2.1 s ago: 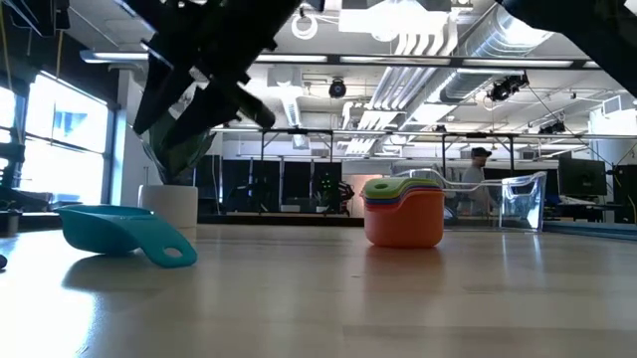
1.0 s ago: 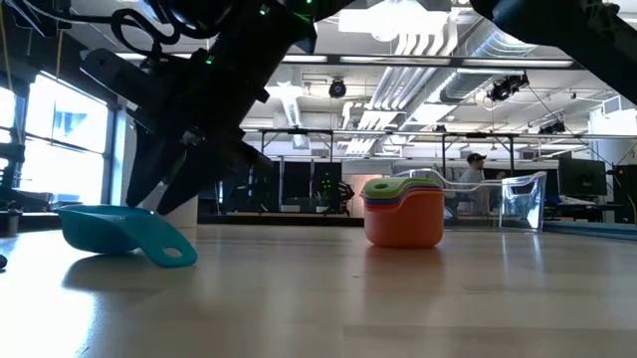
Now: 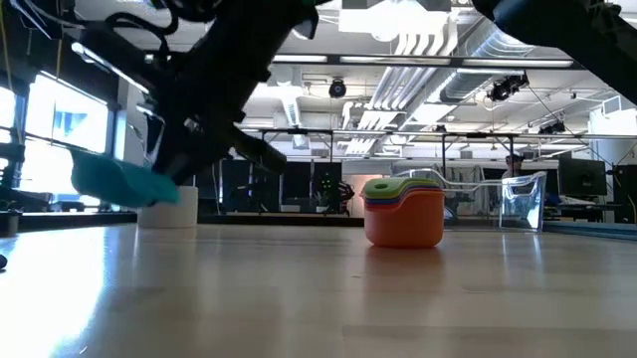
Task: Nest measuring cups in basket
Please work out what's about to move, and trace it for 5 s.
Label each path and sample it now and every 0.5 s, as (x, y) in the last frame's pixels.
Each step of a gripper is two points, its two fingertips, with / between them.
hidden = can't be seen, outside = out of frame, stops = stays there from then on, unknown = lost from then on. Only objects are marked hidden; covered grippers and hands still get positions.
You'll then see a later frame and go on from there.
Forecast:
teal measuring cup: (120, 179) (184, 123) (286, 64) (358, 48) (409, 87) (408, 120) (405, 145) (406, 168) (404, 183) stops
robot's left gripper: (55, 35)/(51, 25) (52, 51)/(46, 43) (58, 53)/(51, 45) (59, 53)/(52, 45) (66, 54)/(61, 46) (69, 54)/(64, 47) (69, 55)/(65, 48) (71, 55)/(66, 48) (71, 55)/(66, 48) (75, 56)/(70, 49) (47, 47)/(39, 38)
robot's right gripper: (147, 204)/(149, 204) (179, 123)/(180, 123) (307, 83)/(307, 83) (371, 58)/(371, 58) (428, 100)/(429, 100) (427, 132)/(427, 132) (428, 175)/(428, 176) (427, 180)/(432, 181) (423, 176)/(435, 180) (369, 139)/(379, 145) (265, 12)/(270, 24)

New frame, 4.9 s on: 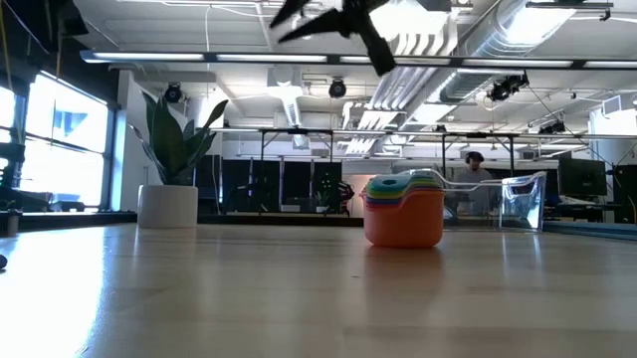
purple measuring cup: (2, 262) (2, 262) (2, 262) (2, 262) (2, 262) (2, 262) (2, 262) hidden hidden hidden (173, 154)
robot's left gripper: (52, 50)/(44, 41) (13, 16)/outside outside outside outside outside outside outside outside outside (161, 150)/(161, 150)
robot's right gripper: (273, 32)/(279, 43) outside outside outside outside outside outside outside outside outside outside

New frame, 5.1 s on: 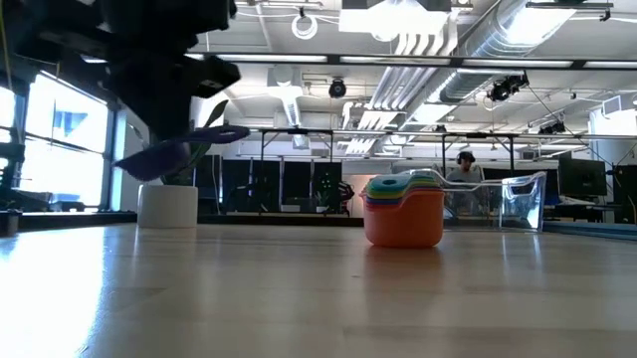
purple measuring cup: (173, 154) (167, 190) (162, 225) (160, 240) stops
robot's left gripper: (179, 152)/(179, 152) (197, 195)/(197, 195) (187, 220)/(185, 221) (192, 220)/(179, 222) (176, 137)/(162, 136) (107, 58)/(97, 51) (64, 28)/(55, 18) (75, 27)/(68, 19) stops
robot's right gripper: outside outside outside outside outside outside outside (217, 17)/(232, 36) (167, 101)/(189, 119) (161, 175)/(185, 188) (176, 215)/(201, 225)

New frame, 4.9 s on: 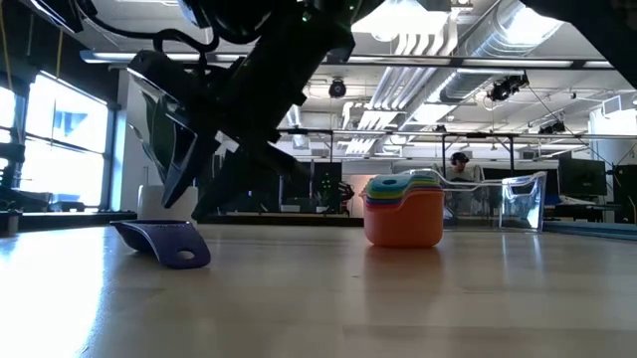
purple measuring cup: (162, 242) (163, 242) (184, 242) (184, 202) (167, 102) (313, 97) (386, 113) (393, 160) (395, 173) (394, 178) (393, 179)
robot's right gripper: (170, 206)/(195, 216) (185, 225)/(209, 233) (200, 235)/(217, 240) (203, 239)/(204, 239) (204, 127)/(204, 128) (339, 107)/(339, 107) (413, 114)/(413, 114) (420, 160)/(420, 160) (422, 173)/(422, 173) (419, 174)/(430, 175) (389, 128)/(408, 131)

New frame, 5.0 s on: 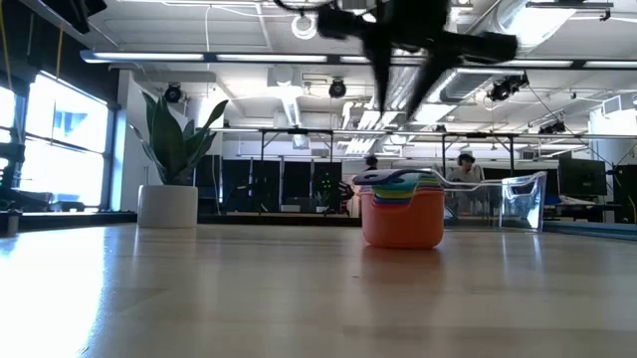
robot's left gripper: (85, 30)/(77, 23) (87, 31)/(79, 24) (87, 31)/(79, 24) (87, 31)/(79, 24) (87, 31)/(79, 24) (87, 31)/(79, 24) (89, 33)/(80, 25) (115, 36)/(107, 26) (153, 61)/(148, 53) (143, 67)/(137, 60) (143, 82)/(137, 78)
robot's right gripper: (389, 128)/(408, 131) (293, 142)/(313, 151) (332, 162)/(353, 167) (345, 163)/(367, 168) (324, 169)/(345, 175) (344, 175)/(366, 179) (283, 107)/(302, 116) (295, 30)/(311, 39) (353, 13)/(367, 19) (354, 12)/(367, 18) (356, 6)/(371, 13)

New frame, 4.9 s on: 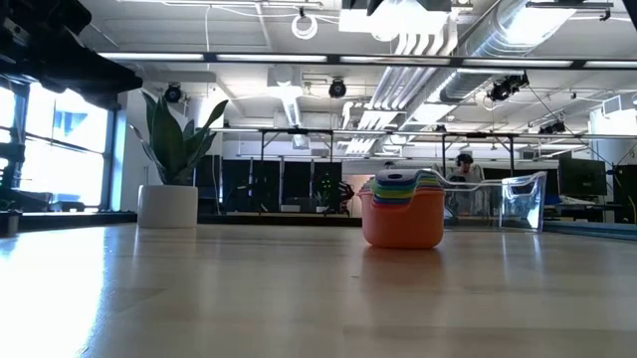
robot's right gripper: (355, 9)/(370, 16) (356, 5)/(371, 12) outside (354, 26)/(374, 31) (370, 68)/(393, 69) (375, 106)/(433, 112) (367, 165)/(442, 171) (357, 207)/(429, 212) (364, 210)/(412, 214) (380, 214)/(411, 214) (387, 215)/(419, 214)

